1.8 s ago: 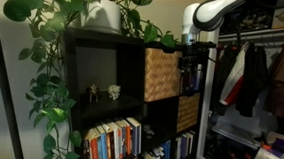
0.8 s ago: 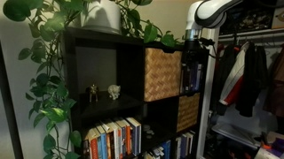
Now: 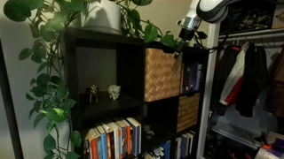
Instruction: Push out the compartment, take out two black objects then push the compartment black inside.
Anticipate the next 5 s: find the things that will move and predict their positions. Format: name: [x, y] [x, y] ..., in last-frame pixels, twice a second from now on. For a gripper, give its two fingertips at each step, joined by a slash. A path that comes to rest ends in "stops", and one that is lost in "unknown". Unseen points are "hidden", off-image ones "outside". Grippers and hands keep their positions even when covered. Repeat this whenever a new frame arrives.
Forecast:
gripper: [177, 56]/[175, 59] [176, 56]/[175, 58] [174, 53]/[173, 57] [167, 50]/[168, 55] [165, 52]/[167, 59] [165, 55]/[169, 62] [165, 56]/[170, 63] [168, 56]/[175, 61] [170, 56]/[178, 60] [172, 56]/[181, 59] [176, 54]/[186, 56]

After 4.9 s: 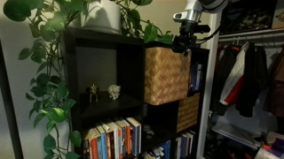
black sock: hidden hidden hidden hidden hidden hidden hidden hidden [178, 47] [180, 37] [181, 38]
gripper: [175, 54]/[185, 57] [178, 51]/[188, 52] [177, 48]/[183, 51] [177, 49]/[178, 52] [176, 50]/[175, 52] [176, 52]/[174, 54] [175, 55]/[174, 56] [174, 55]/[174, 55] [176, 46]/[176, 46] [178, 33]/[177, 34] [181, 24]/[181, 25]

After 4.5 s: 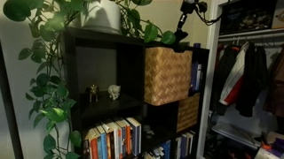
gripper: [178, 32]/[177, 33] [182, 24]/[181, 25] [182, 34]/[181, 34] [178, 37]/[176, 38] [178, 34]/[173, 36] [178, 32]/[171, 34] [180, 36]/[174, 37] [183, 44]/[177, 44] [181, 53]/[174, 53] [178, 58]/[170, 58] [174, 63]/[167, 64]

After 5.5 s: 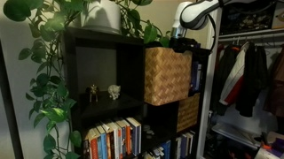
gripper: [172, 65]/[167, 65] [170, 63]/[168, 63] [172, 55]/[172, 55] [175, 46]/[174, 46] [177, 46]/[175, 47] [180, 54]/[175, 55] [176, 60]/[171, 61] [176, 63]/[170, 65] [175, 65]/[170, 67] [172, 65]/[170, 66] [173, 61]/[172, 61]

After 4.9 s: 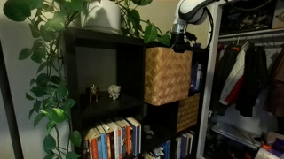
black sock: hidden [179, 48] [180, 44] [180, 40] [180, 37] [179, 35] [180, 39] [180, 44] stops
gripper: [172, 63]/[172, 63] [176, 53]/[176, 53] [178, 40]/[178, 40] [178, 30]/[177, 30] [175, 21]/[174, 21] [173, 13]/[173, 14] [173, 26]/[173, 26] [169, 44]/[169, 44] [169, 40]/[166, 41] [173, 34]/[167, 35] [177, 31]/[170, 32]

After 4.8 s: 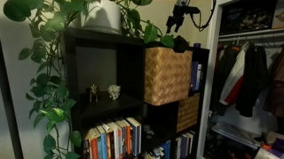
black sock: [181, 44] [181, 44] [181, 44] [181, 44] [181, 45] [181, 45] [181, 43] [181, 39] [181, 35] [180, 32] [179, 30]
gripper: [175, 32]/[168, 33] [181, 30]/[174, 31] [187, 37]/[180, 38] [188, 42]/[180, 42] [187, 47]/[179, 47] [183, 50]/[179, 50] [182, 48]/[181, 48] [181, 36]/[181, 36] [181, 27]/[181, 27] [179, 22]/[178, 22] [178, 22]/[177, 22]

